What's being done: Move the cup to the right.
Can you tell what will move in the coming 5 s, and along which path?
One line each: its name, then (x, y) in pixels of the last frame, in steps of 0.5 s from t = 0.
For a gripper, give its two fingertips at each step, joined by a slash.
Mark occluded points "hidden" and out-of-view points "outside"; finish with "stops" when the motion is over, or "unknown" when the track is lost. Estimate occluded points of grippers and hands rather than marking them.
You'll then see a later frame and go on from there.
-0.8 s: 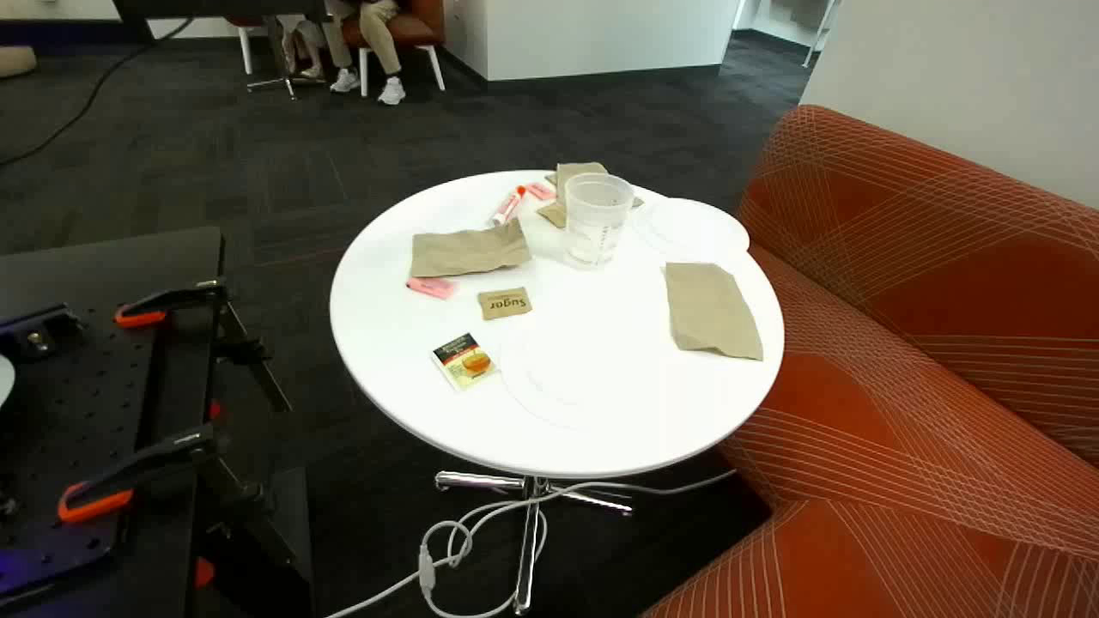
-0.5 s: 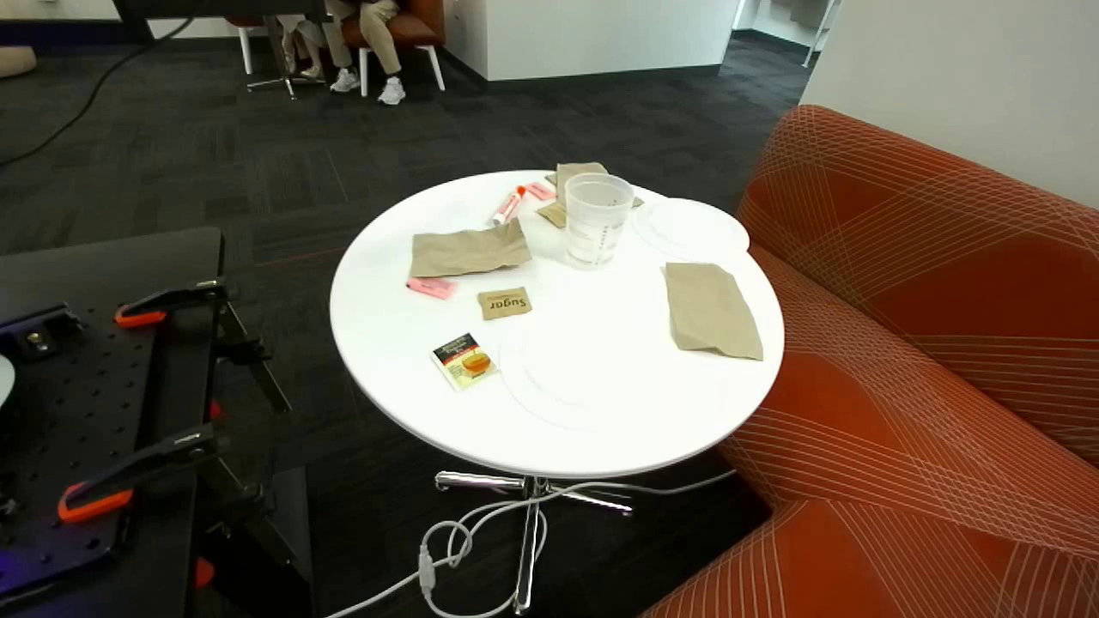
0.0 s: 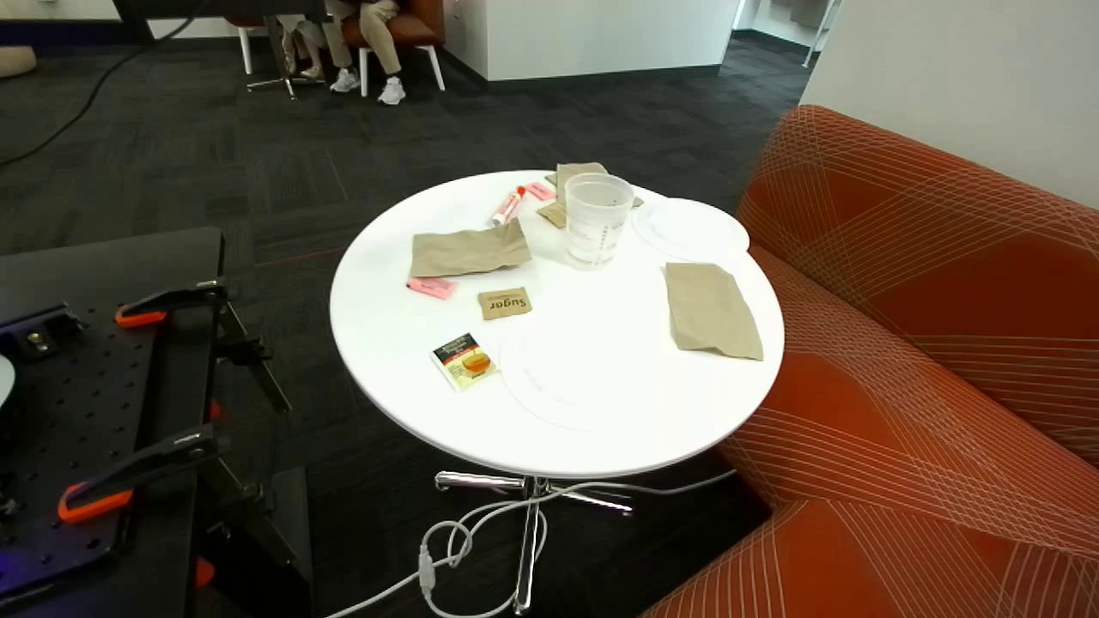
clear plastic cup: (596, 220) (596, 220) (596, 220) (596, 220) (596, 220) (596, 220) (596, 220) (596, 220) (596, 220) (582, 217) (604, 198)
gripper: outside outside outside (593, 84)/(547, 57) (615, 157)/(572, 126) (617, 166)/(574, 134) (623, 174)/(580, 142) (634, 211)/(595, 177) (612, 238)/(585, 210) (596, 233)/(590, 226) (612, 219)/(611, 218)

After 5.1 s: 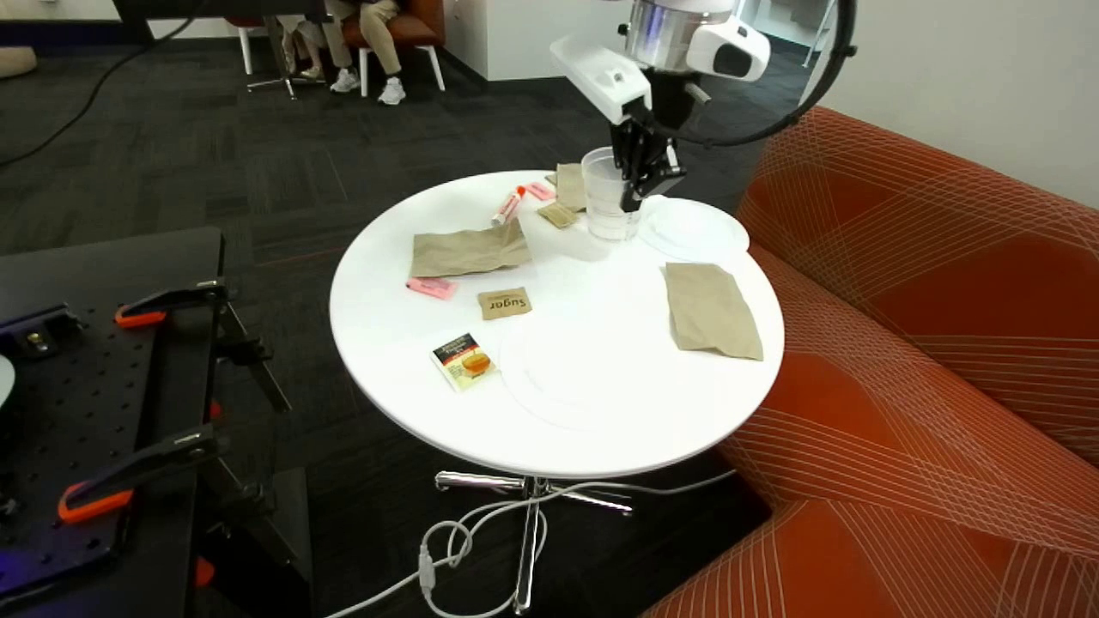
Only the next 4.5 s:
clear plastic cup: (613, 192) (695, 204) (709, 243) (713, 281) (719, 301) (724, 317) (730, 333) stops
gripper: (630, 211)/(628, 209) (723, 219)/(721, 216) (735, 269)/(733, 266) (731, 309)/(729, 306) (749, 350)/(746, 347) (745, 370)/(743, 367) (750, 373)/(737, 355) (786, 373)/(743, 317) (787, 320)/(719, 254) (694, 225)/(610, 172)

